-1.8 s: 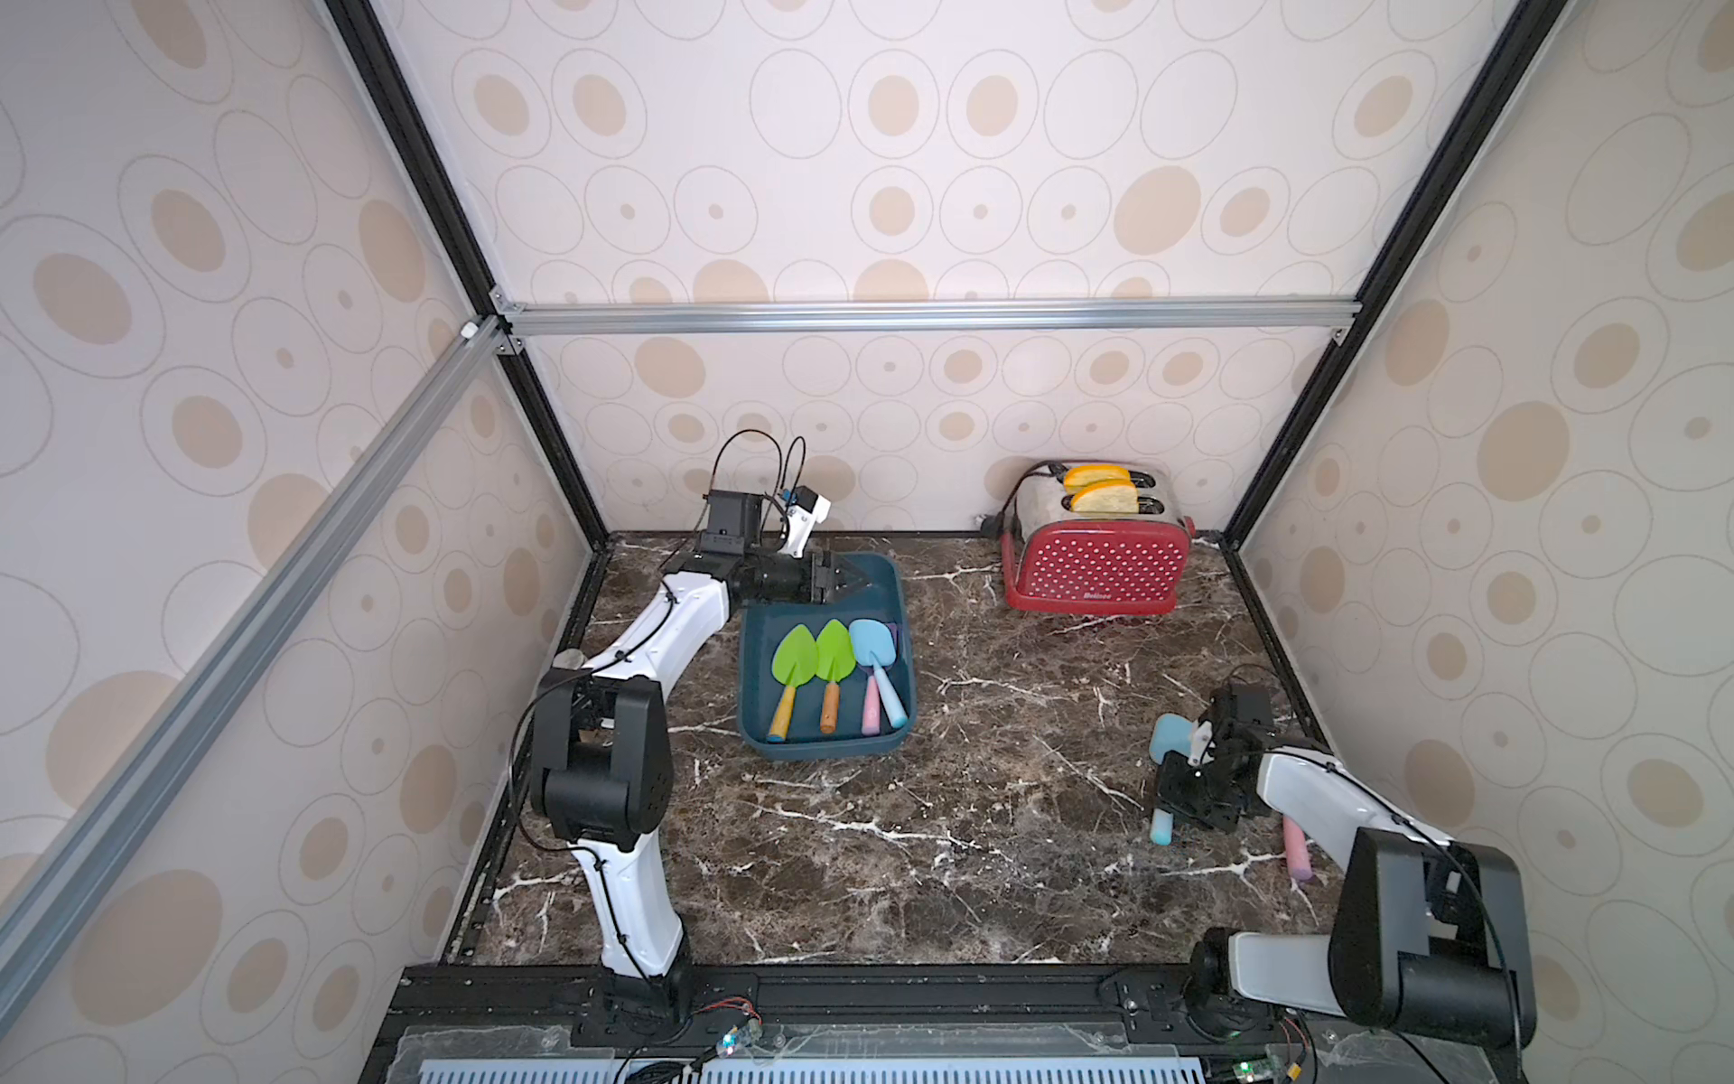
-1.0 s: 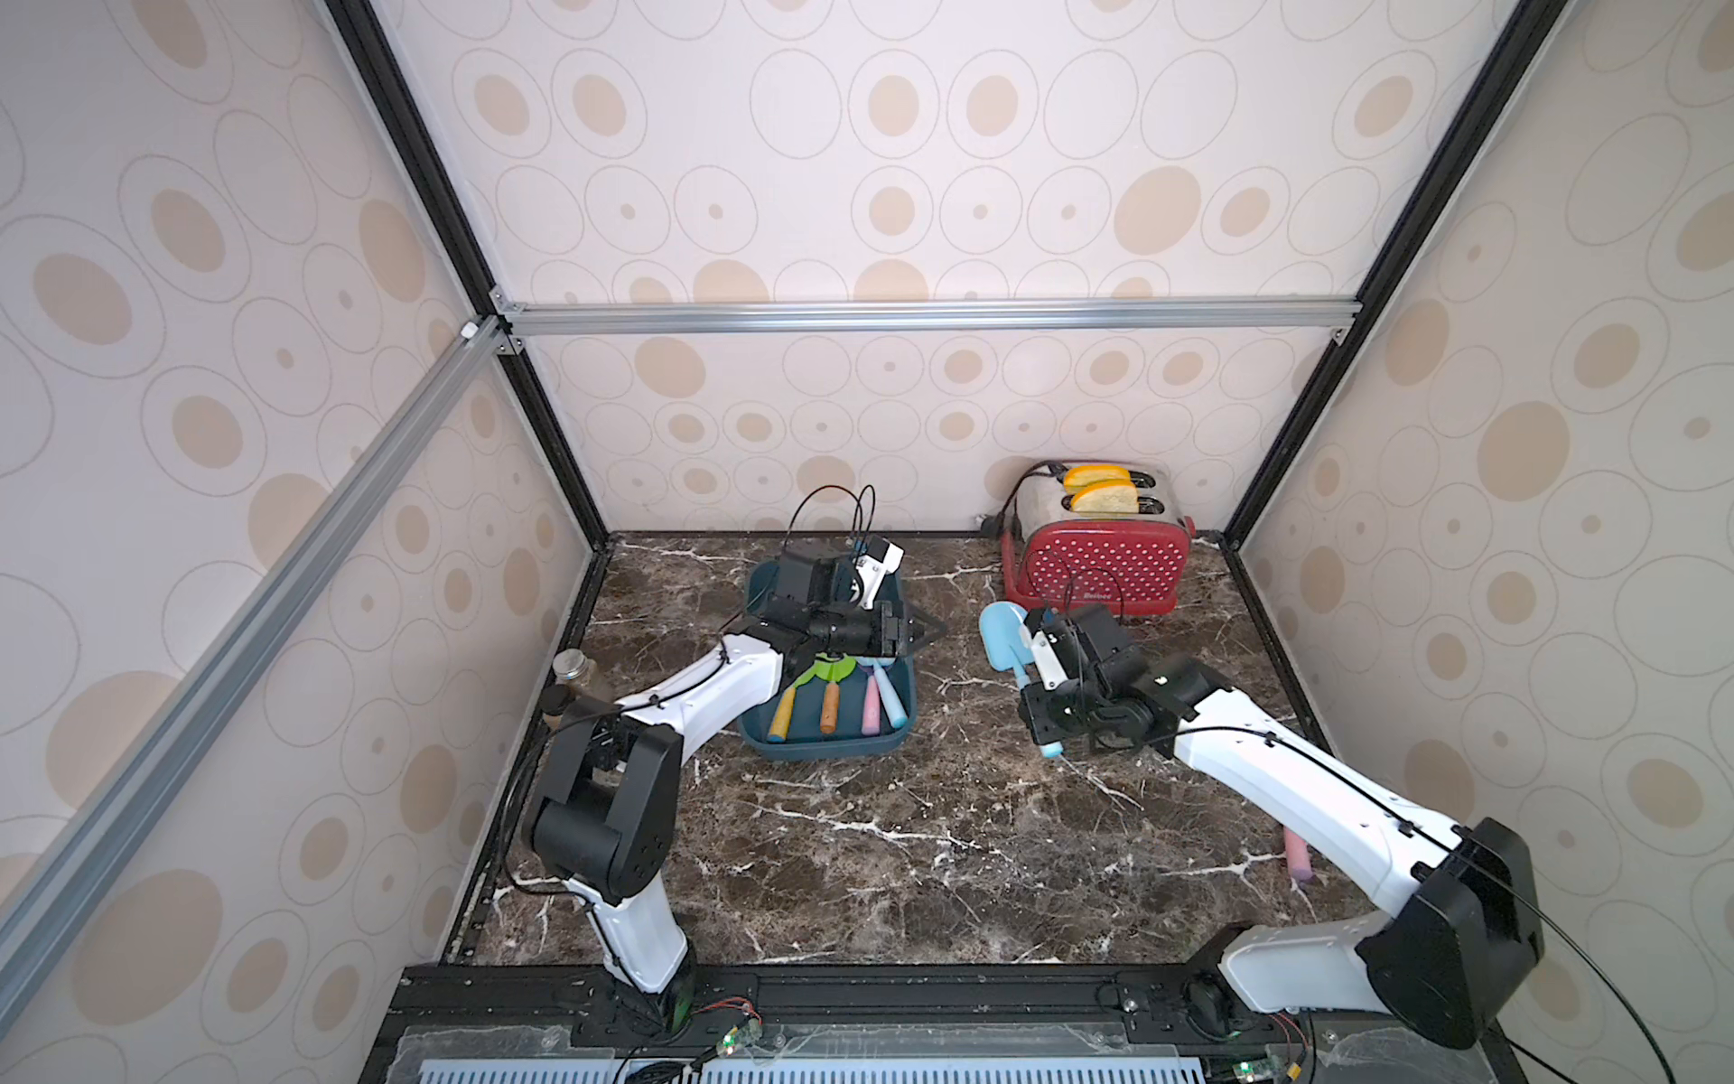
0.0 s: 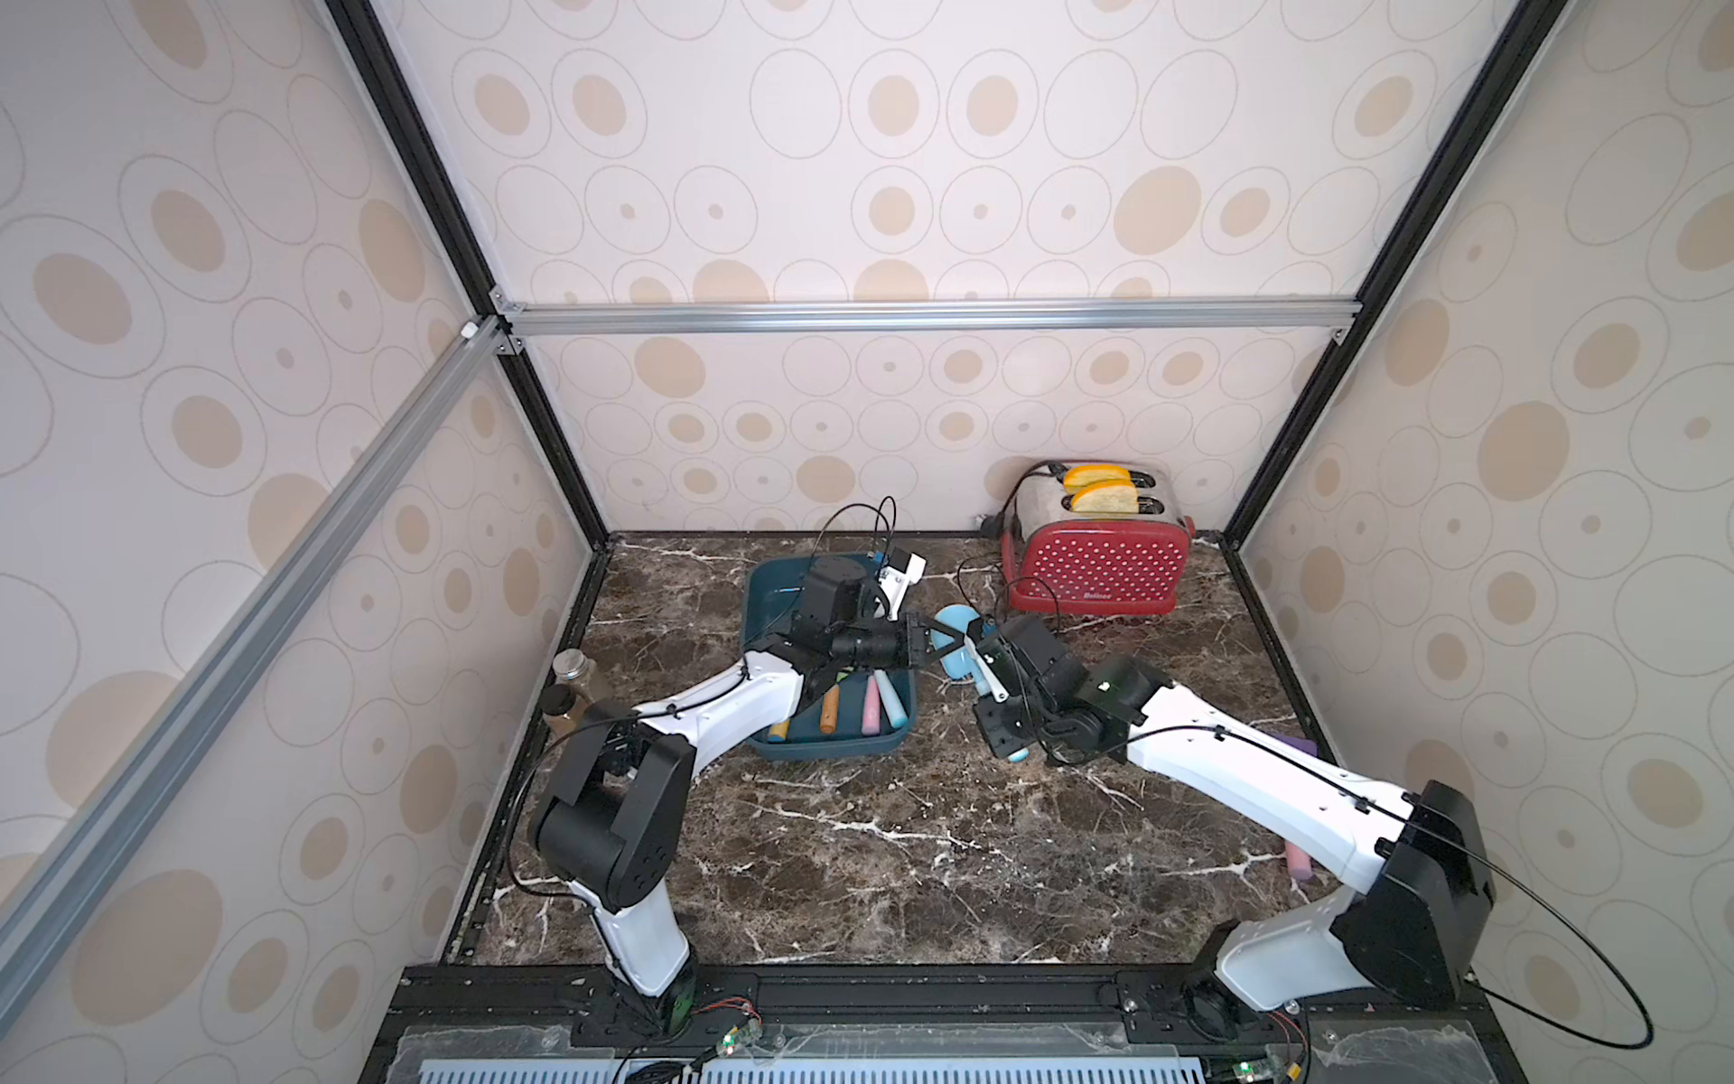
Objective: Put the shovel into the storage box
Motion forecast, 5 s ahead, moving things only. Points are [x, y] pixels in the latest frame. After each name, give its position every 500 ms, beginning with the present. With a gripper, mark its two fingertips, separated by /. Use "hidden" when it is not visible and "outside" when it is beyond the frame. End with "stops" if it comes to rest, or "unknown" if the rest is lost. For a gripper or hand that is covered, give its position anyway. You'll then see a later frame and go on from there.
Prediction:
light blue toy shovel: [978, 669] [904, 625] [850, 629] [838, 668] stops
purple shovel with pink handle: [1292, 799] [1292, 799] [1292, 799] [1292, 799] [1292, 799] [1292, 799] [1292, 799] [1302, 801] [1264, 776] [1158, 692] [1055, 652]
robot's left gripper: [959, 641]/[962, 640] [920, 601]/[923, 600] [836, 603]/[841, 603] [827, 641]/[837, 640] [820, 646]/[837, 644] [814, 616]/[835, 614] [816, 605]/[837, 604] [815, 605]/[837, 604] [815, 599]/[838, 599] [832, 588]/[854, 584] [893, 616]/[916, 611]
robot's right gripper: [986, 717]/[1001, 710] [1052, 700]/[1084, 688] [1142, 778]/[1182, 771] [1158, 787]/[1204, 782] [1222, 777]/[1290, 787] [1271, 790]/[1332, 818] [1262, 818]/[1311, 853] [1269, 835]/[1290, 852] [1245, 820]/[1256, 829] [1156, 745]/[1171, 748] [1035, 712]/[1048, 709]

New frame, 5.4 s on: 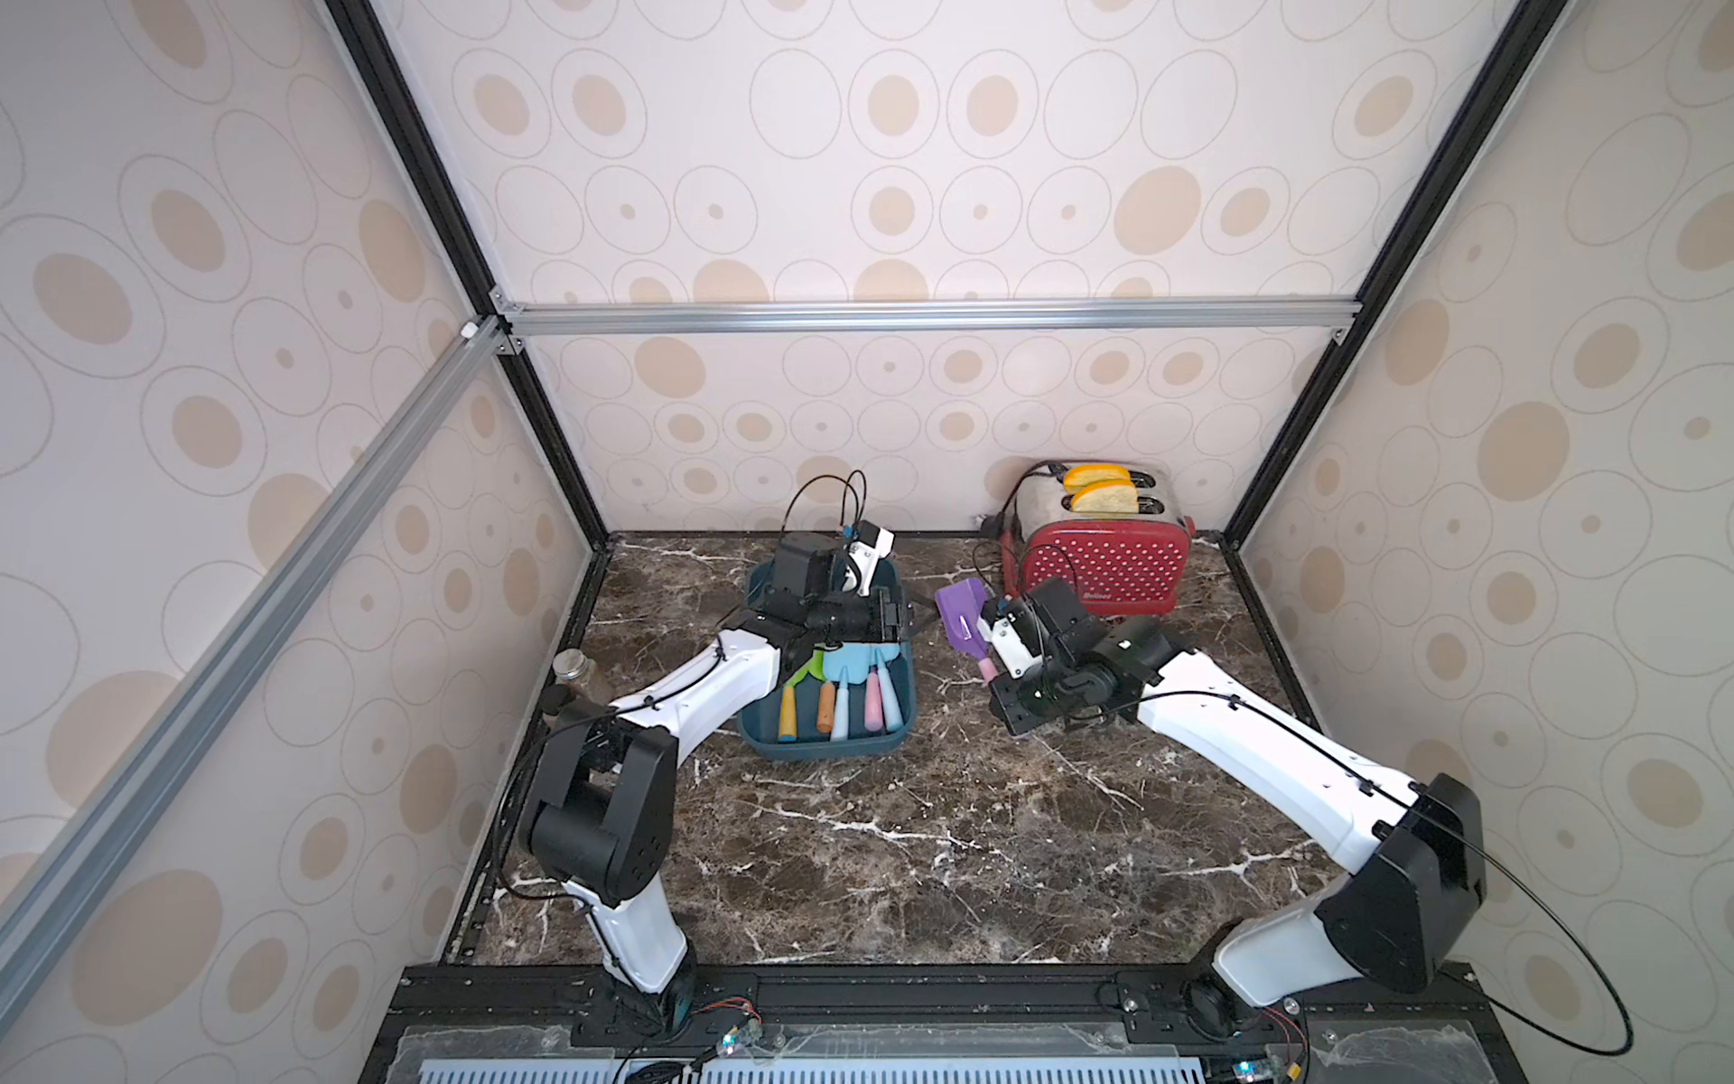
purple shovel with pink handle: [978, 640] [967, 650] [967, 653] [954, 642] [946, 640] [843, 618] [850, 659] stops
robot's left gripper: [915, 613]/[942, 612] [894, 607]/[924, 608] [907, 619]/[934, 619] [937, 616]/[941, 616] [921, 605]/[925, 604] [837, 572]/[843, 570] [842, 610]/[847, 608] [836, 623]/[849, 618] [797, 592]/[843, 585] [661, 673]/[731, 670] [630, 689]/[697, 678]
robot's right gripper: [995, 709]/[1008, 703] [994, 713]/[1006, 707] [990, 717]/[1002, 711] [976, 711]/[988, 704] [991, 704]/[1016, 689] [1083, 765]/[1114, 751] [1096, 780]/[1129, 768] [1095, 785]/[1127, 774] [1081, 768]/[1149, 745] [1130, 738]/[1208, 719] [1148, 717]/[1223, 713]

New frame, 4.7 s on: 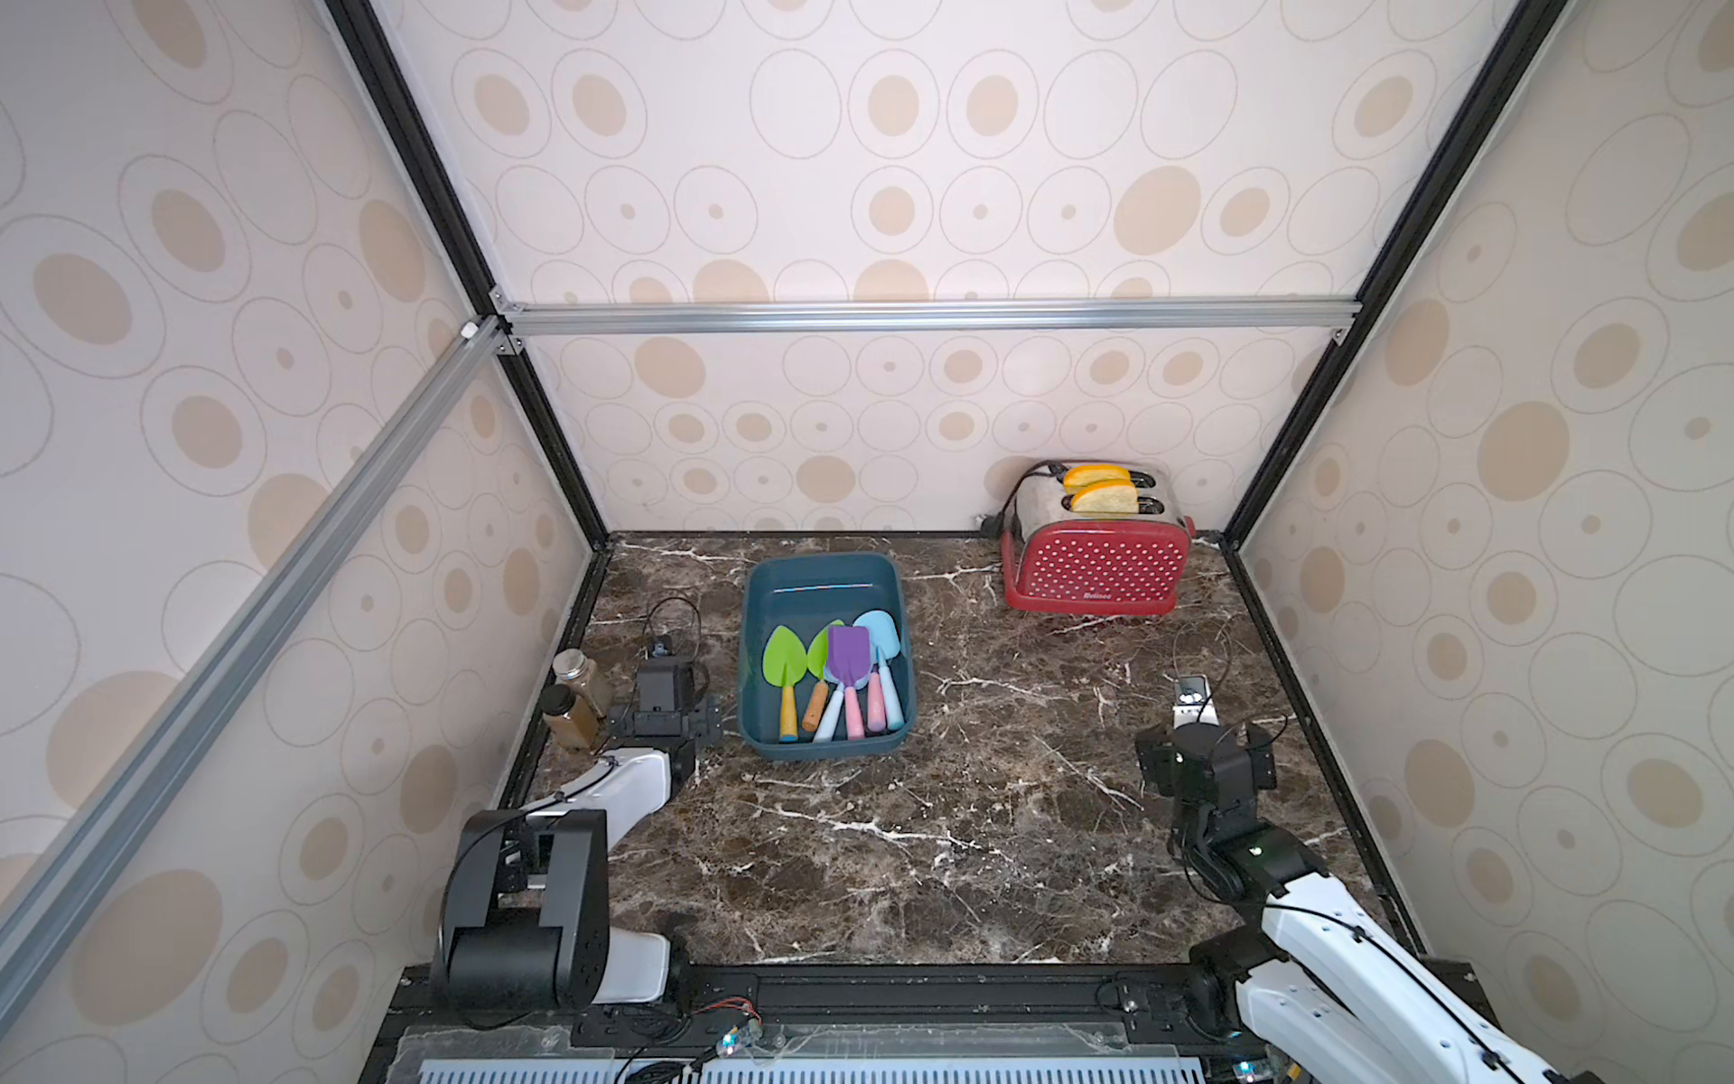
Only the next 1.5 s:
robot's left gripper: [630, 715]/[698, 705] [636, 687]/[702, 677] [647, 675]/[712, 669] [647, 676]/[713, 670]
robot's right gripper: [1163, 727]/[1244, 724] [1133, 707]/[1202, 699] [1138, 686]/[1199, 679] [1130, 683]/[1198, 676]

